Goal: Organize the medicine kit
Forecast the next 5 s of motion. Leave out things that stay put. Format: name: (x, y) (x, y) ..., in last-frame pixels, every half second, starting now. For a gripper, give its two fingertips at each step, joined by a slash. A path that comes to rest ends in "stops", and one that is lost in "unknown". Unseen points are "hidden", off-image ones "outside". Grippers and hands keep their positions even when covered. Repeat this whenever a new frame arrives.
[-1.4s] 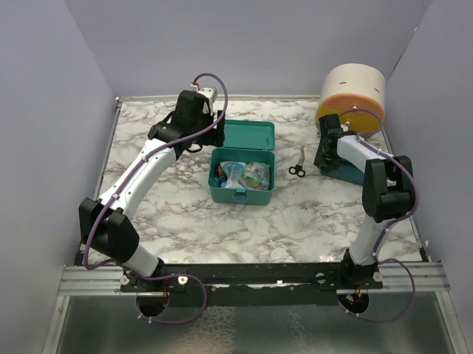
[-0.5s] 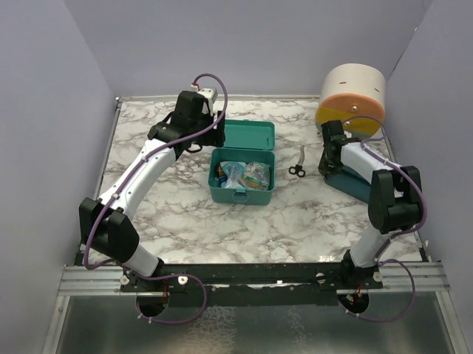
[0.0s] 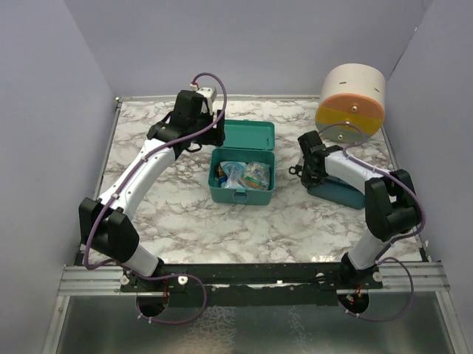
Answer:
robot's left gripper: (204, 134)/(224, 137) (204, 133)/(225, 136) (204, 134)/(225, 137) (202, 134)/(227, 138) (200, 136)/(225, 141) (196, 133)/(222, 137) (194, 133)/(220, 137) (192, 132)/(218, 136) stops
robot's right gripper: (308, 186)/(309, 186) (308, 195)/(309, 195) (305, 199)/(306, 199) (299, 207)/(314, 208) (289, 170)/(307, 172) (291, 154)/(307, 157) (292, 161)/(307, 165) (291, 165)/(305, 169) (292, 167)/(305, 170) (296, 168)/(303, 170) (297, 169)/(302, 170)

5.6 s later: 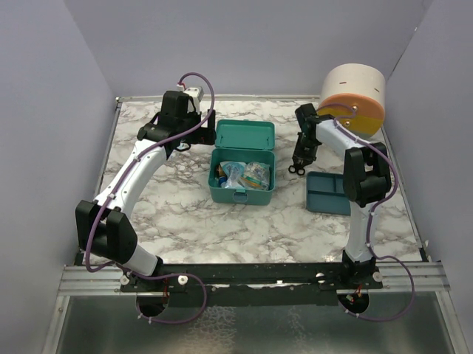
black-handled scissors: (299, 161) (307, 164) (315, 168) (323, 175) (330, 187) (333, 198) (332, 200) (332, 201) (331, 201) (329, 198) (328, 199)
robot's right gripper: (297, 165)/(302, 166) (301, 162)/(306, 163) (311, 165)/(317, 166) (320, 176)/(325, 180) (327, 188)/(330, 192) (330, 198)/(332, 203) (329, 200)/(330, 205) (328, 201)/(329, 206) (327, 200)/(327, 205) (326, 198)/(326, 204) (324, 191)/(325, 202)

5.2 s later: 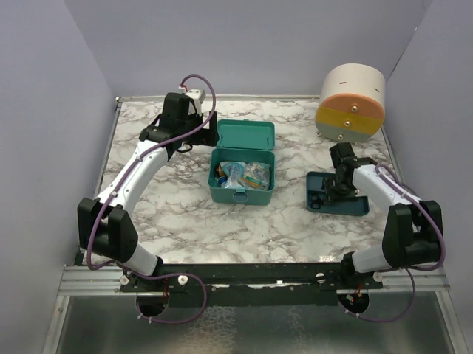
teal divided tray: (337, 194) (337, 194) (337, 194) (337, 194) (337, 194) (337, 194) (335, 193) (324, 192) (312, 192) stops
black-handled scissors: (328, 201) (328, 201) (328, 201) (328, 201) (328, 201) (328, 201) (326, 200) (315, 200) (304, 199) stops
robot's left gripper: (193, 135)/(218, 137) (192, 137)/(217, 139) (191, 137)/(216, 139) (191, 137)/(216, 140) (191, 148)/(216, 152) (191, 150)/(215, 153) (191, 151)/(215, 154) (191, 149)/(215, 153) (191, 149)/(215, 153) (190, 146)/(215, 151) (168, 144)/(194, 148)
robot's right gripper: (325, 190)/(326, 200) (327, 158)/(336, 166) (326, 167)/(338, 171) (324, 166)/(336, 169) (328, 169)/(340, 172) (329, 188)/(341, 189) (334, 187)/(335, 187) (323, 187)/(324, 188) (310, 187)/(310, 187) (300, 188)/(309, 188) (292, 146)/(317, 150)

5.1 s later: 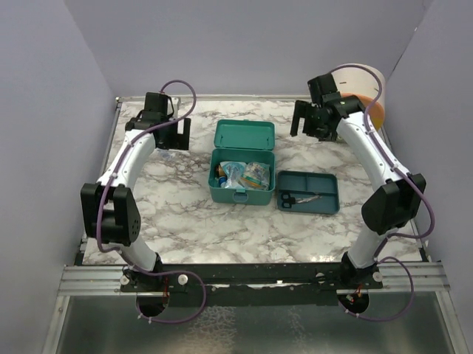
small clear plastic bag: (166, 155) (166, 155) (166, 155) (165, 156) (161, 151) hidden (268, 150) (287, 162) (309, 178) (318, 184) hidden
robot's left gripper: (160, 144)/(186, 147) (159, 156)/(181, 160) (156, 154)/(177, 158) (163, 157)/(170, 158) (164, 158)/(165, 158) (211, 118)/(212, 118) (260, 141)/(260, 141) (301, 162)/(302, 162) (317, 176)/(317, 177) (326, 183)/(326, 183) (330, 183)/(330, 183)
robot's right gripper: (293, 135)/(319, 140) (296, 126)/(323, 130) (297, 133)/(323, 137) (297, 133)/(323, 137) (296, 134)/(323, 138) (305, 121)/(332, 128) (355, 81)/(383, 98) (376, 70)/(406, 89) (381, 77)/(411, 98) (382, 78)/(412, 99) (378, 81)/(408, 101)

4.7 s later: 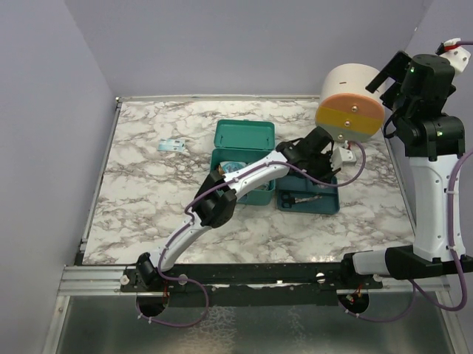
small clear plastic bag: (321, 185) hidden hidden hidden (313, 189) stops
robot's left gripper: (329, 183)/(330, 183) (330, 183)/(330, 183) (323, 179)/(325, 194) (320, 180)/(322, 196) (325, 169)/(327, 186) (281, 133)/(289, 148) (187, 120)/(204, 127) (160, 123)/(176, 128) (169, 127)/(177, 140) (173, 134)/(176, 148) (176, 140)/(178, 153)
robot's right gripper: (380, 79)/(410, 99) (377, 81)/(408, 101) (377, 81)/(407, 101) (377, 85)/(408, 105) (373, 90)/(403, 109) (344, 85)/(373, 97) (266, 109)/(293, 106) (243, 128)/(269, 121) (251, 134)/(278, 129) (255, 137)/(282, 133) (256, 135)/(283, 133)

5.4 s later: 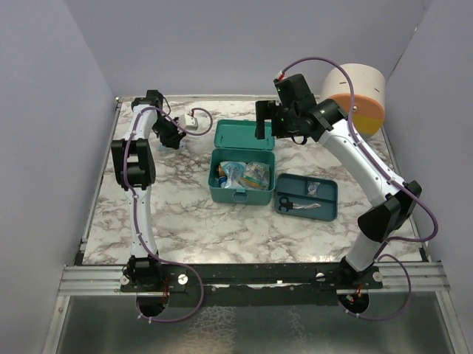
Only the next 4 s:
light blue flat packet: (171, 145) (174, 122) (213, 115) (273, 140) (301, 170) (296, 180) (294, 182) stops
robot's left gripper: (177, 145)/(178, 148) (178, 139)/(178, 139) (246, 106)/(246, 107) (290, 136)/(291, 137) (317, 172)/(317, 172) (309, 176)/(309, 176) (298, 186)/(299, 187) (300, 181)/(301, 184) (298, 180)/(300, 187)
robot's right gripper: (256, 135)/(284, 133) (259, 131)/(288, 130) (292, 102)/(322, 108) (352, 81)/(384, 97) (358, 86)/(390, 102) (362, 93)/(394, 107) (361, 96)/(392, 111) stops

